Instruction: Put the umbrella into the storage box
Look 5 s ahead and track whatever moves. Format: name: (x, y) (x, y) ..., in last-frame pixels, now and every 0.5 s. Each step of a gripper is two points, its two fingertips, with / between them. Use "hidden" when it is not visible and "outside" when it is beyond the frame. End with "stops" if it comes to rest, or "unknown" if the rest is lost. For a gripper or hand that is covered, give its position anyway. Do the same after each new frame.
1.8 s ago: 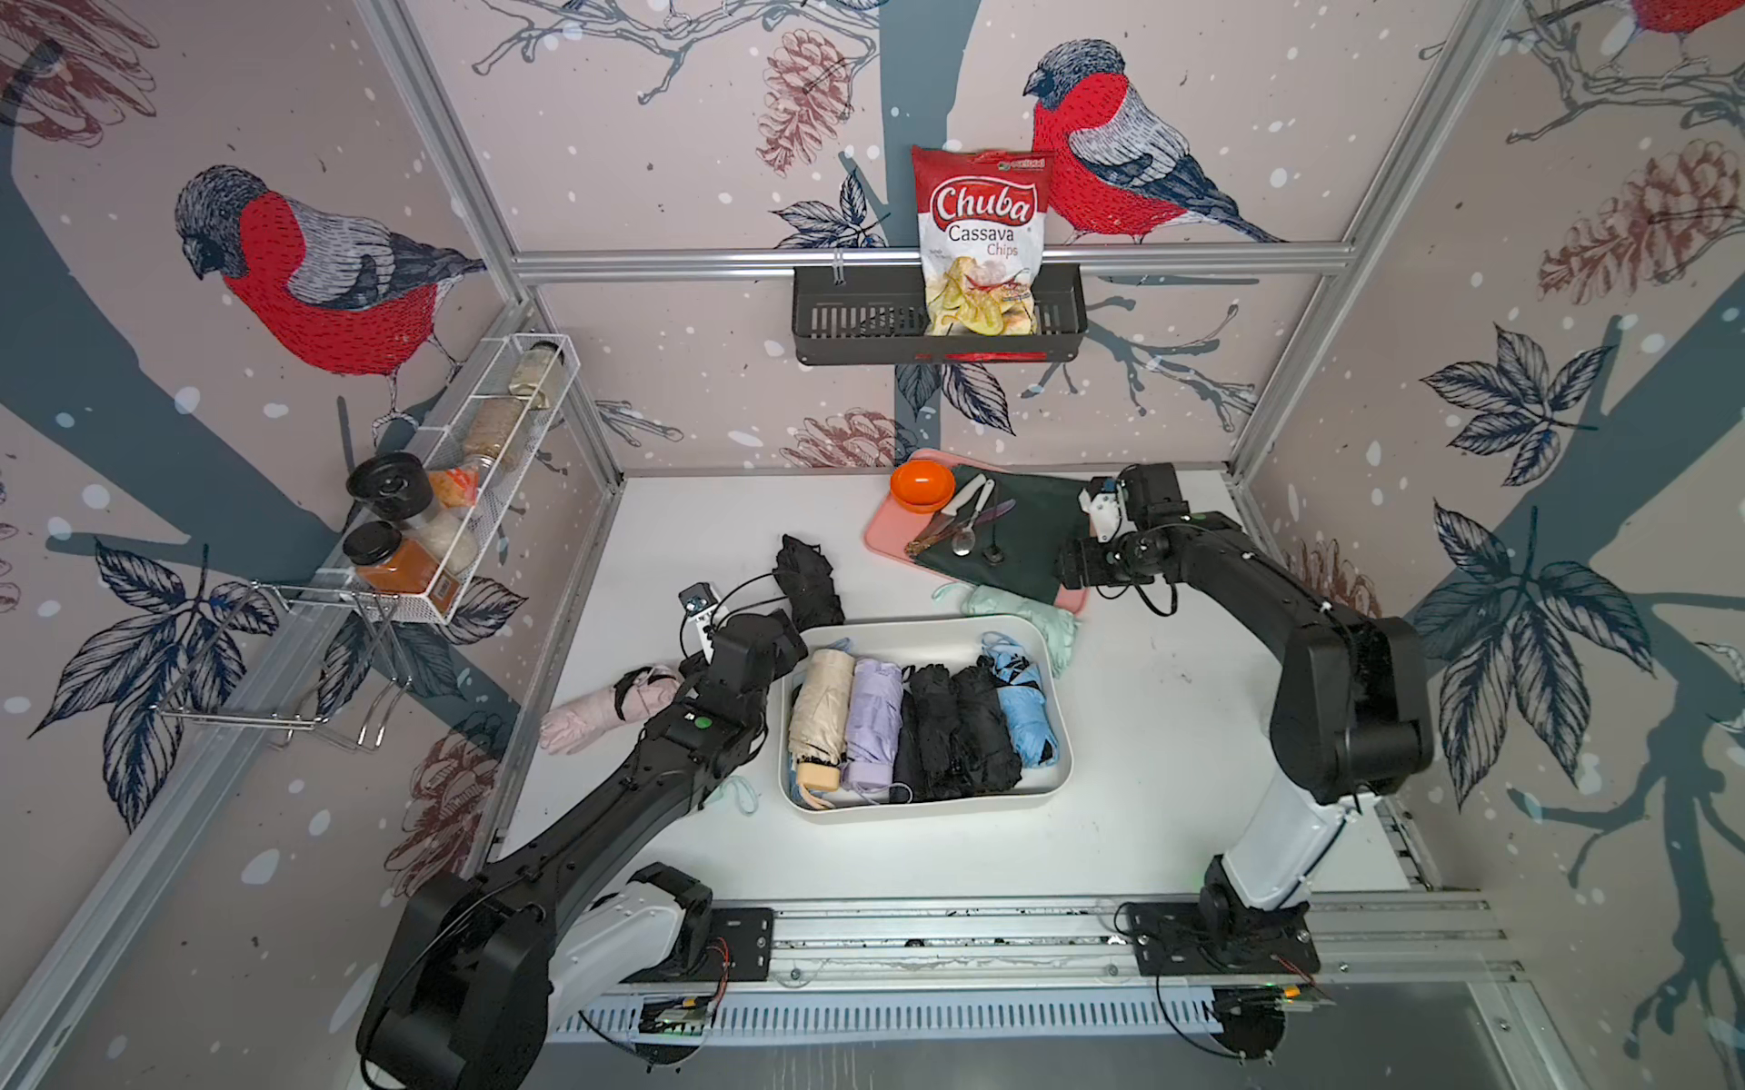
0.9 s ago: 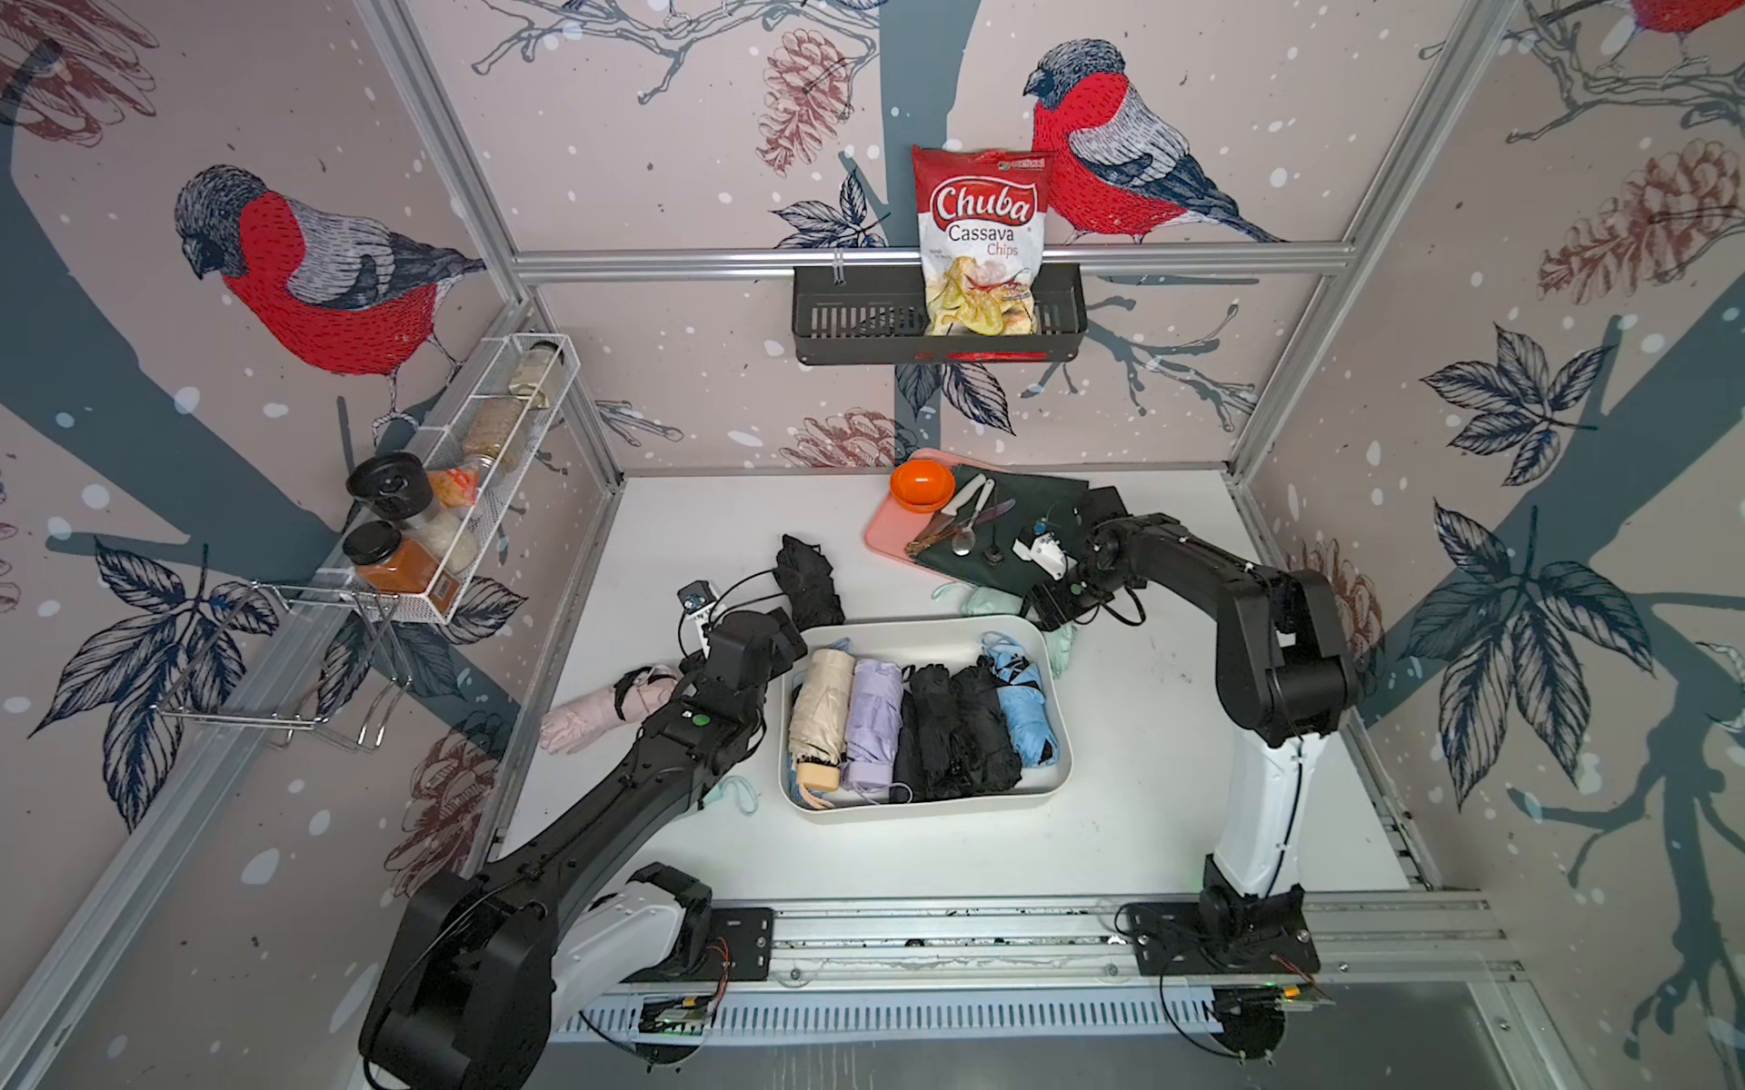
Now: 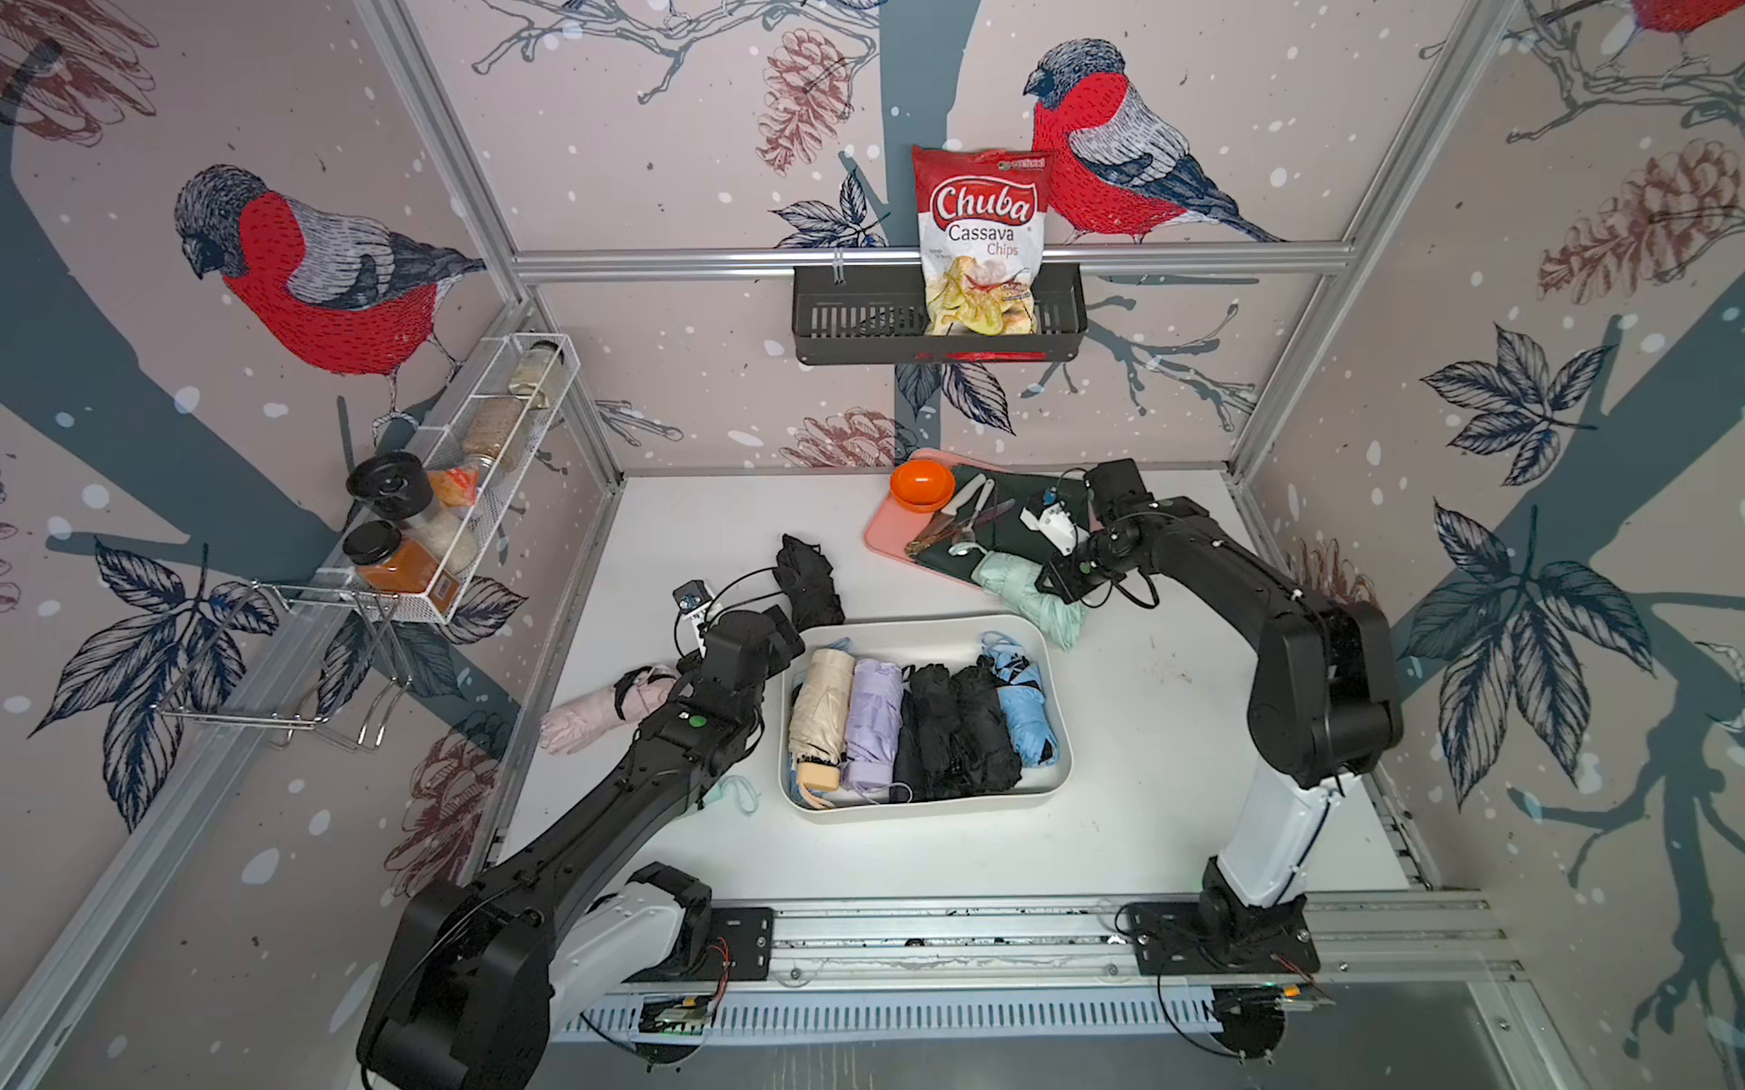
mint green folded umbrella: (1028, 594) (1023, 570) (970, 650) (939, 702) (931, 721) (924, 725) stops
robot's left gripper: (716, 644)/(777, 610) (715, 645)/(776, 611) (713, 652)/(774, 618) (717, 653)/(777, 620) (720, 654)/(780, 621) (719, 654)/(779, 621) (710, 658)/(770, 623) (670, 681)/(728, 636) (635, 717)/(671, 654) (612, 747)/(625, 673) (602, 750)/(602, 680)
robot's right gripper: (1037, 587)/(1042, 584) (1050, 554)/(1058, 553) (978, 641)/(986, 642) (944, 692)/(951, 694) (926, 707)/(953, 715) (922, 724)/(939, 728) (912, 729)/(937, 732) (922, 707)/(974, 709) (983, 634)/(1040, 642) (989, 603)/(1053, 611) (980, 603)/(1041, 610)

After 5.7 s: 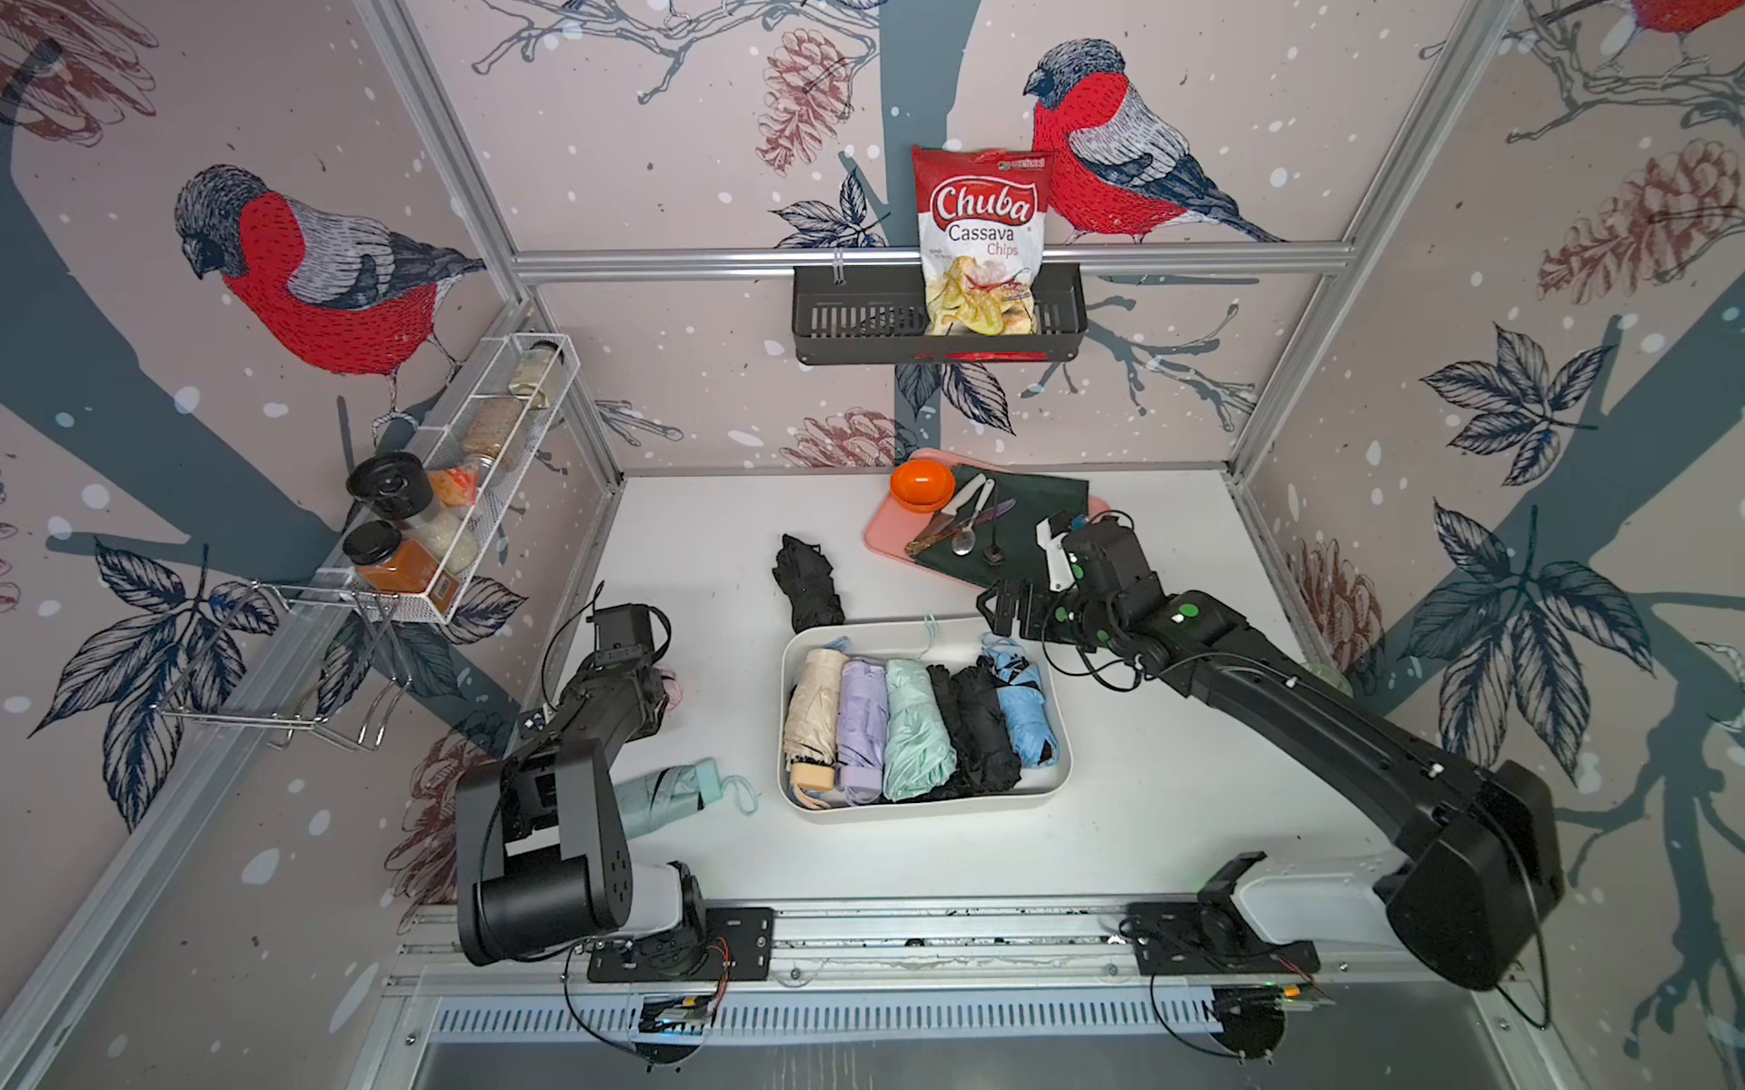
pink folded umbrella: (611, 708) (653, 671) (715, 642) (852, 650) (965, 666) (971, 699) stops
robot's left gripper: (618, 726)/(612, 694) (628, 705)/(627, 694) (714, 605)/(721, 593) (891, 598)/(901, 594) (958, 666)/(971, 663) (962, 698)/(975, 695) (965, 707)/(978, 703) (951, 706)/(990, 696) (876, 650)/(939, 630) (768, 586)/(827, 556) (773, 577)/(825, 548)
robot's right gripper: (979, 602)/(1039, 610) (981, 602)/(1041, 610) (1015, 570)/(1078, 584) (1035, 568)/(1099, 583) (1033, 567)/(1097, 581) (1018, 563)/(1081, 571) (1010, 568)/(1073, 575) (1011, 567)/(1074, 574) (1023, 558)/(1088, 565) stops

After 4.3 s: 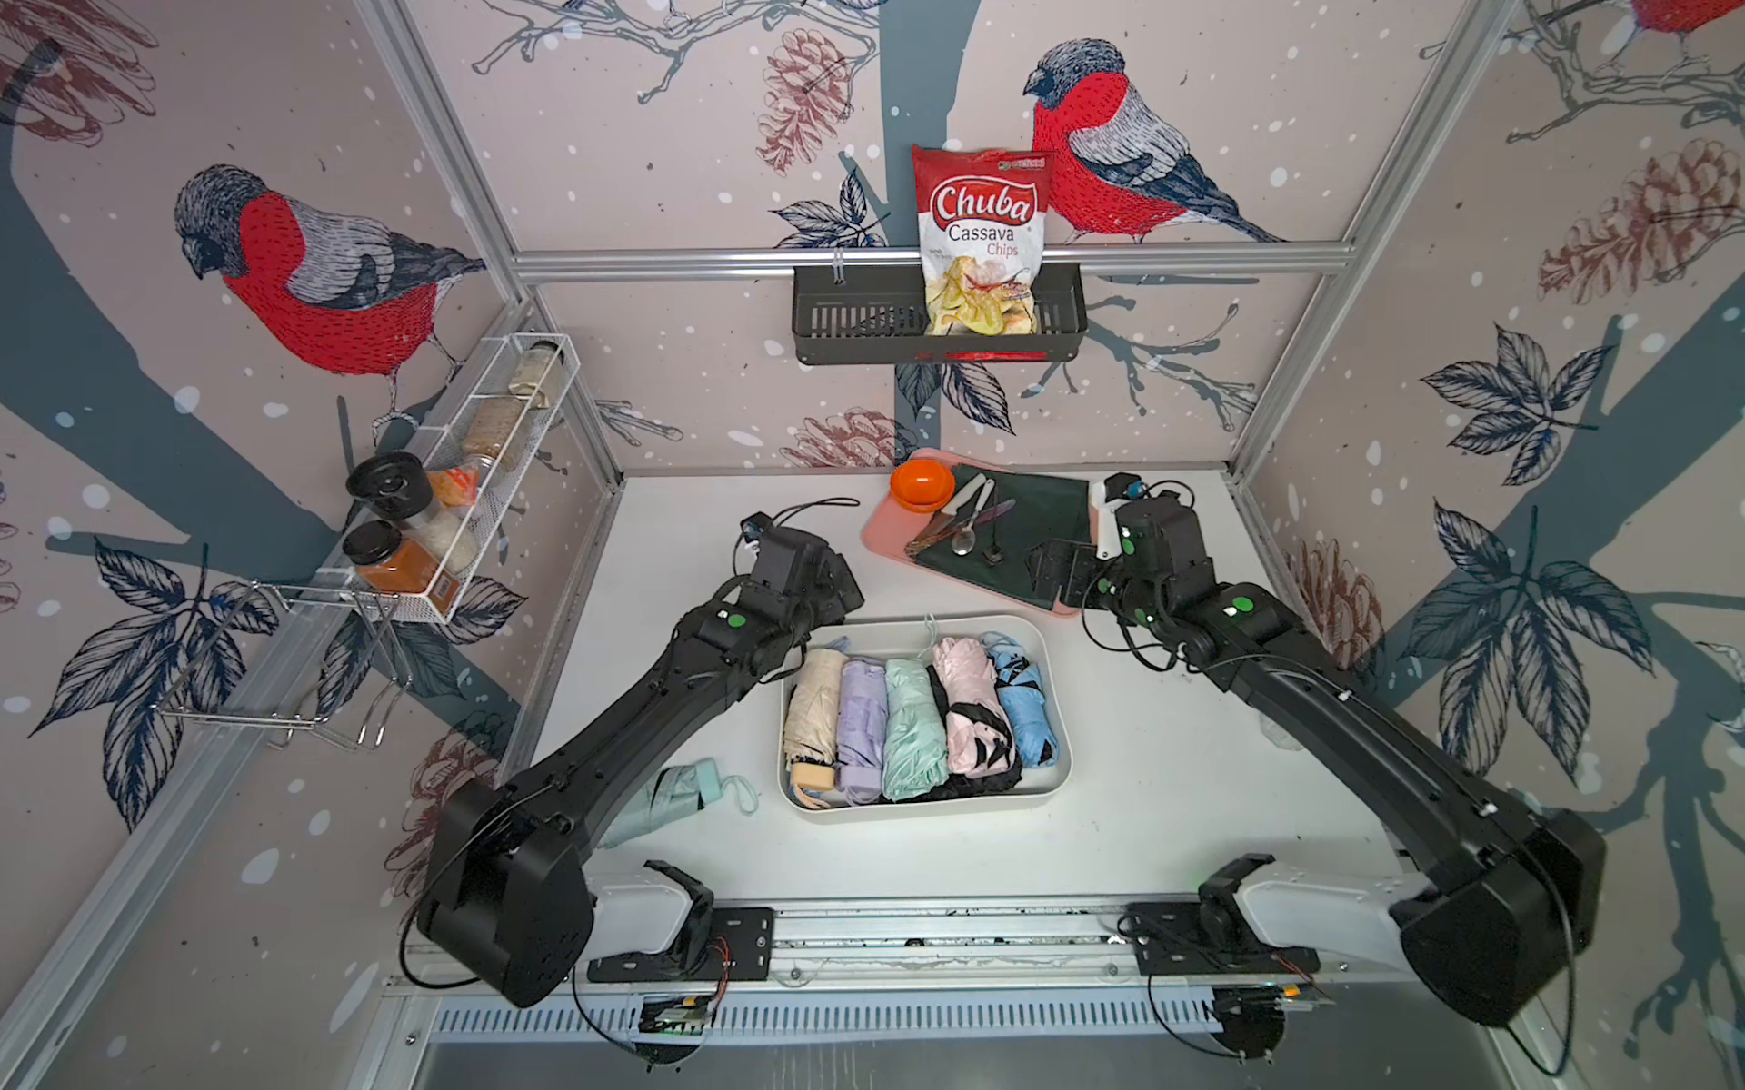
black folded umbrella: (807, 583) (807, 583) (807, 583) (807, 573) (823, 552) (886, 562) (921, 576) (931, 578) (987, 610) (1027, 650) (1026, 694)
robot's left gripper: (786, 604)/(848, 575) (764, 573)/(817, 542) (772, 587)/(820, 562) (790, 572)/(801, 565) (799, 525)/(809, 520) (886, 538)/(894, 535) (918, 553)/(926, 550) (916, 554)/(937, 545) (847, 552)/(896, 535) (797, 576)/(855, 554) (800, 587)/(858, 565)
robot's right gripper: (1026, 556)/(1091, 564) (1033, 552)/(1097, 563) (1026, 553)/(1088, 565) (1008, 566)/(1067, 577) (980, 567)/(1027, 570) (947, 572)/(981, 569) (920, 583)/(948, 581) (927, 580)/(935, 580) (982, 586)/(996, 585) (1031, 669)/(1047, 668) (1023, 706)/(1038, 706)

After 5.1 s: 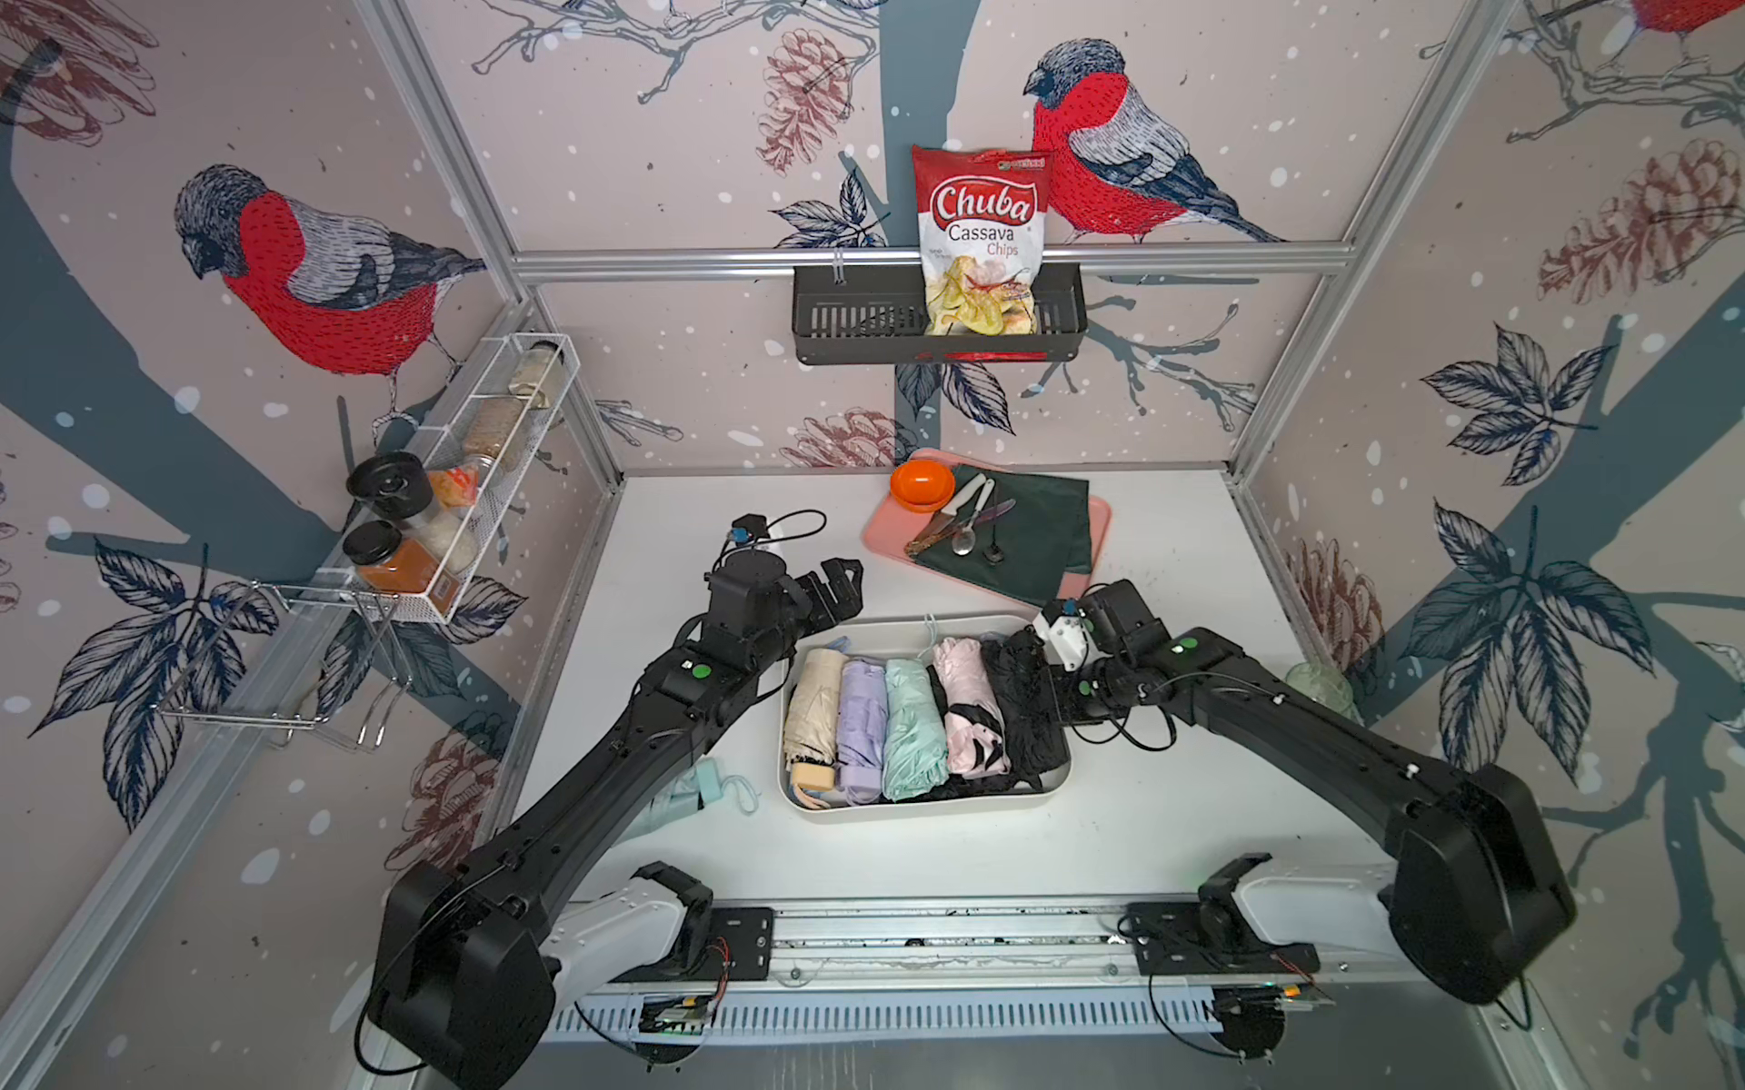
pale teal umbrella with strap: (657, 801) (657, 801) (657, 801) (657, 801) (657, 801) (657, 801) (656, 798) (655, 794) (654, 737) (711, 634) (796, 577)
robot's left gripper: (801, 588)/(859, 566) (799, 590)/(858, 567) (770, 606)/(829, 579) (704, 674)/(761, 630) (656, 753)/(702, 690) (644, 815)/(668, 739) (659, 838)/(678, 764) (671, 819)/(689, 773) (676, 748)/(691, 725) (710, 654)/(729, 637) (800, 602)/(820, 597)
robot's right gripper: (1021, 710)/(1037, 710) (1016, 701)/(1053, 701) (1031, 692)/(1060, 691) (1025, 704)/(1050, 703) (1018, 673)/(1074, 670) (1047, 645)/(1107, 645) (1060, 638)/(1119, 641) (1056, 640)/(1114, 644) (1037, 627)/(1089, 631) (956, 584)/(992, 582) (851, 534)/(882, 525)

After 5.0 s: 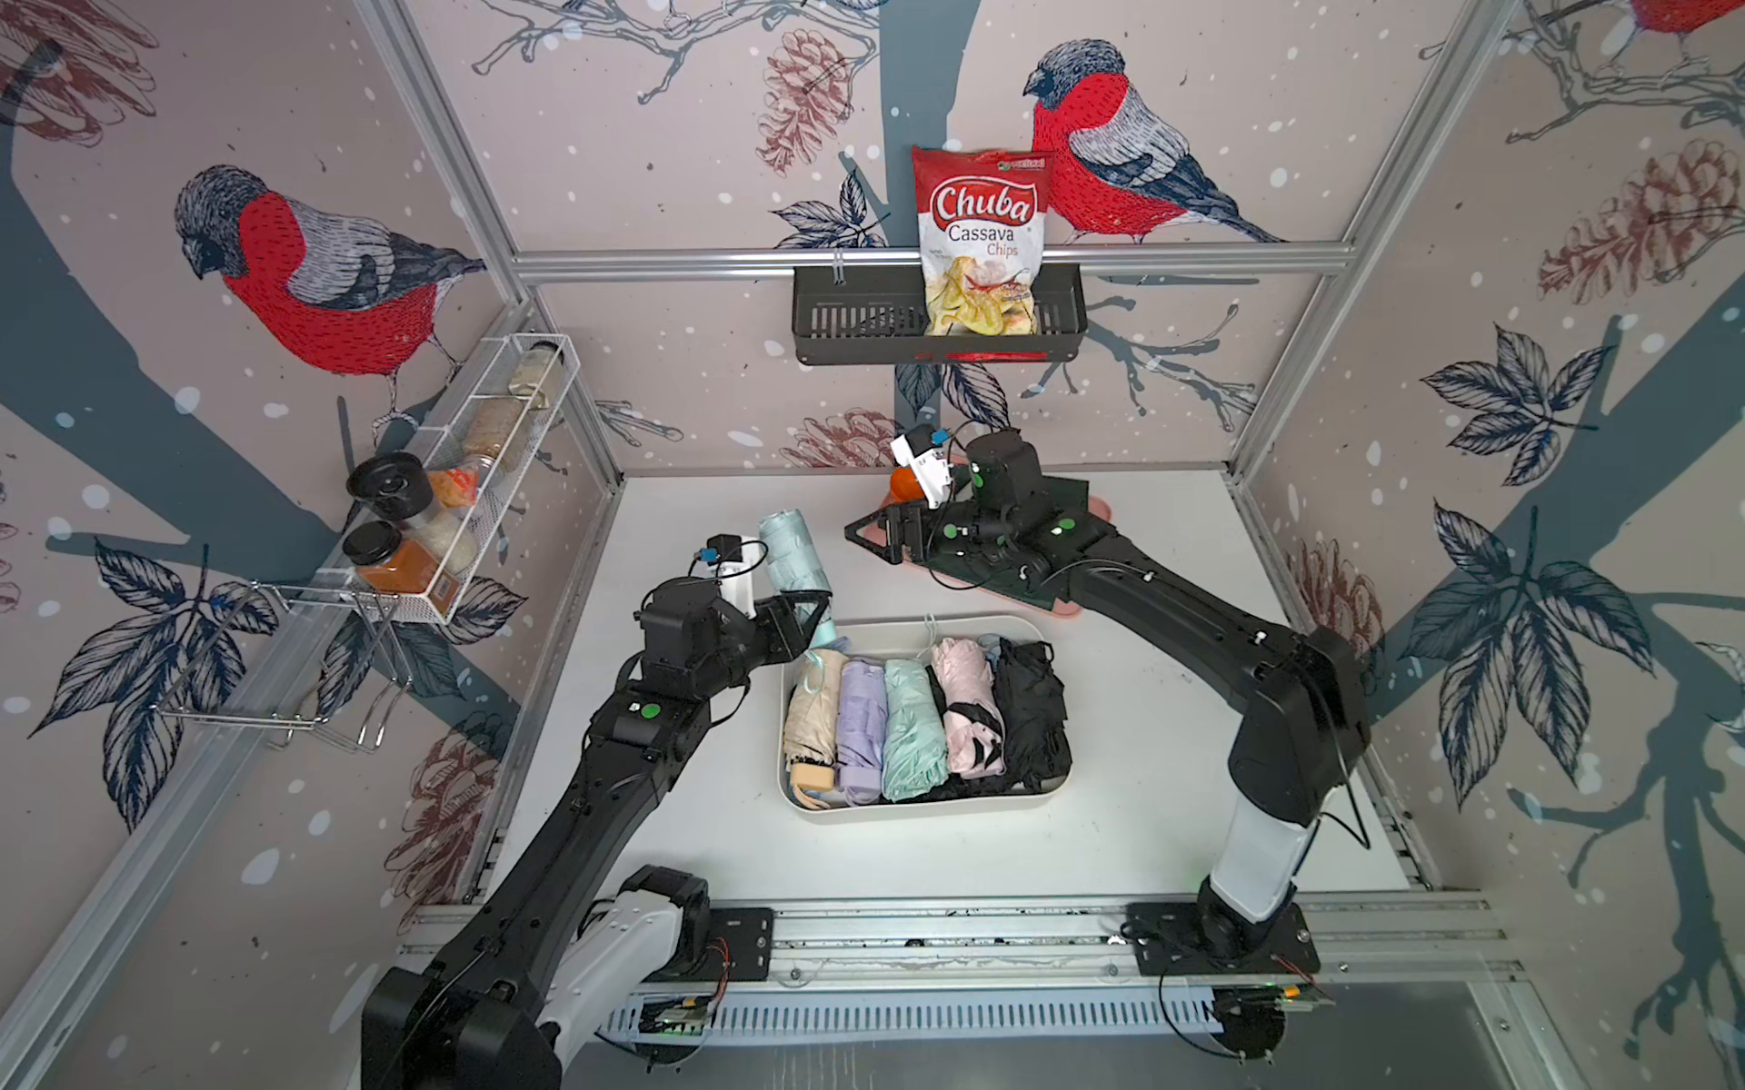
mint green folded umbrella: (916, 730) (916, 730) (916, 730) (916, 730) (916, 730) (916, 730) (916, 730) (918, 735) (924, 750) (930, 764) (931, 765)
pink folded umbrella: (971, 708) (971, 708) (971, 708) (971, 708) (971, 708) (971, 708) (971, 708) (973, 713) (980, 728) (987, 743) (989, 745)
pale teal umbrella with strap: (802, 575) (823, 575) (845, 578) (888, 570) (897, 596) (896, 615) (893, 625) (891, 639) (888, 658) (885, 678) (886, 681)
robot's left gripper: (805, 601)/(824, 597) (827, 600)/(847, 599) (819, 591)/(869, 590) (769, 629)/(826, 609) (730, 678)/(784, 641) (738, 686)/(789, 648) (734, 683)/(784, 643) (732, 681)/(781, 640) stops
robot's right gripper: (846, 533)/(877, 523) (804, 555)/(832, 540) (825, 555)/(833, 548) (859, 556)/(866, 544) (876, 593)/(881, 580) (874, 622)/(877, 608) (867, 632)/(869, 617) (865, 645)/(866, 630) (862, 659)/(862, 645) (884, 707)/(883, 687) (885, 700)/(887, 658)

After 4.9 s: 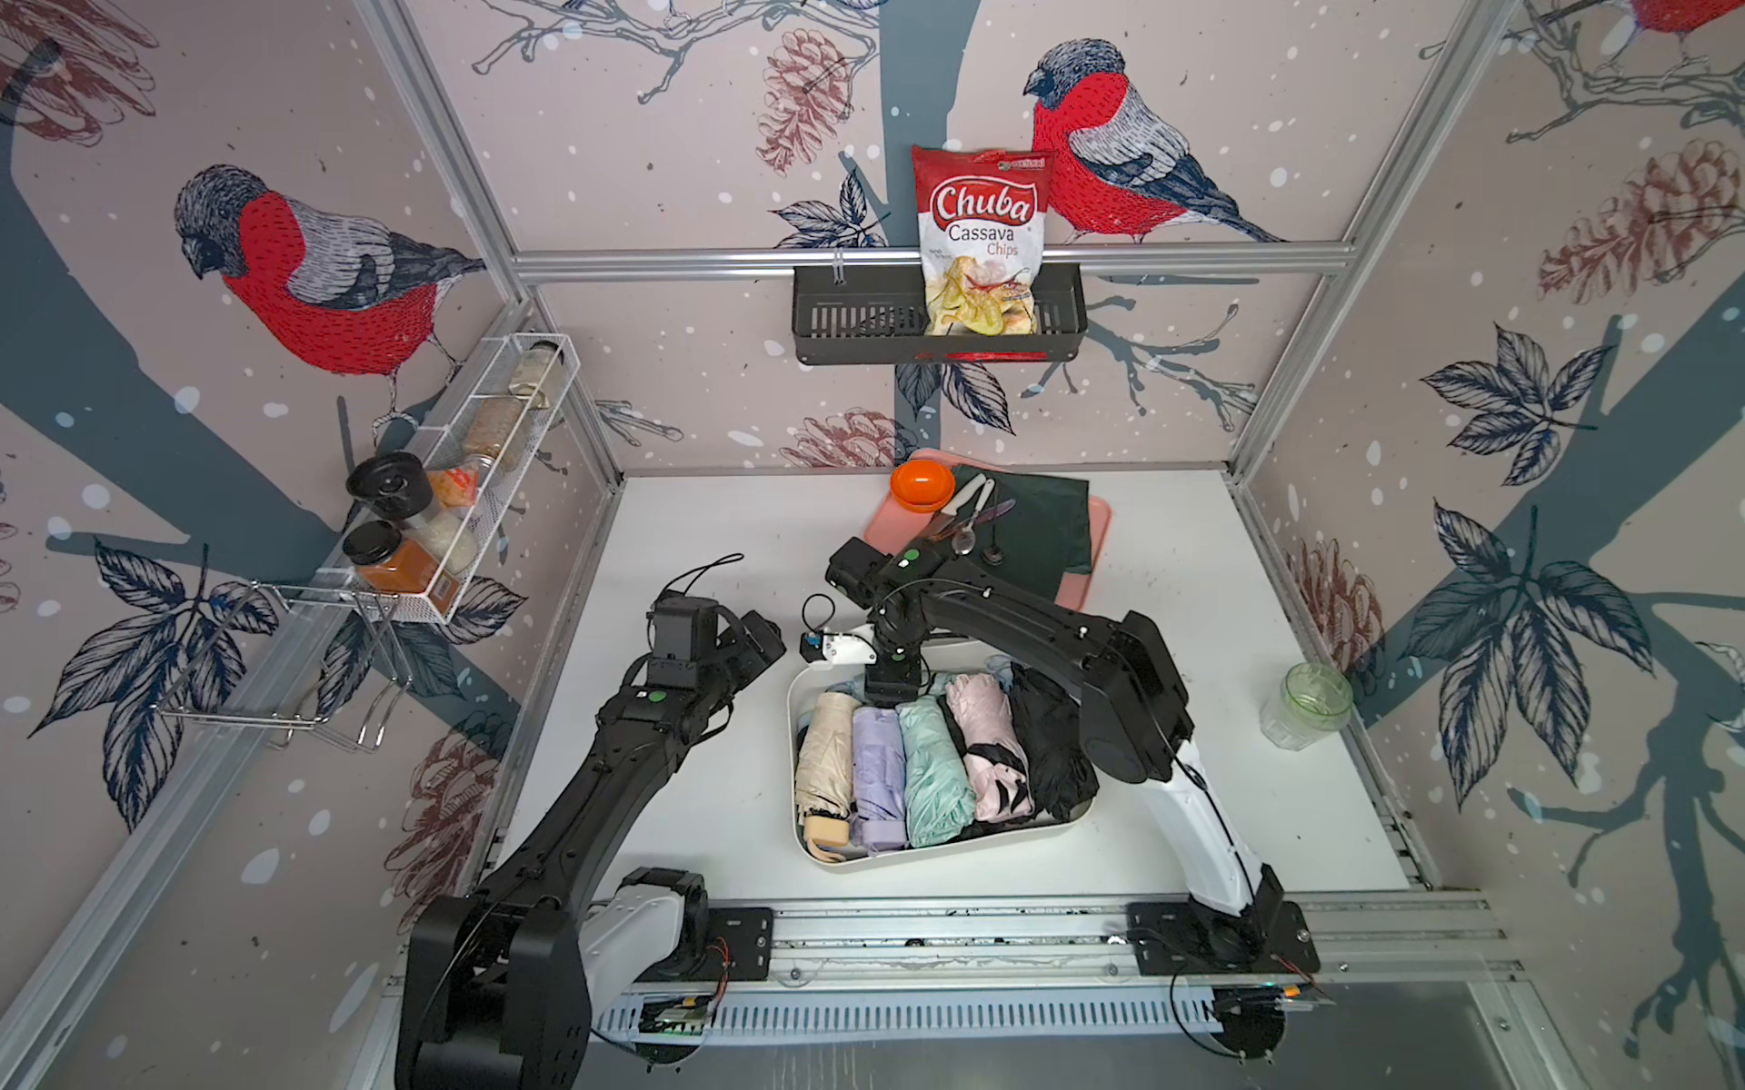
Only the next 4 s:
mint green folded umbrella: (933, 771) (924, 741) stops
pale teal umbrella with strap: (883, 687) (894, 657) (916, 649) stops
white storage box: (941, 752) (938, 725) stops
robot's left gripper: (729, 670)/(777, 629) (733, 668)/(780, 627) (718, 641)/(765, 599) (687, 613)/(745, 584) (674, 621)/(743, 609) (674, 626)/(743, 619) (678, 613)/(744, 610) stops
robot's right gripper: (883, 706)/(884, 662) (890, 683)/(897, 643) (875, 615)/(893, 564) (1012, 558)/(1081, 538) (1150, 573)/(1222, 594) (1173, 599)/(1244, 625) (1189, 608)/(1260, 634) (1157, 611)/(1226, 626) (1164, 602)/(1232, 619)

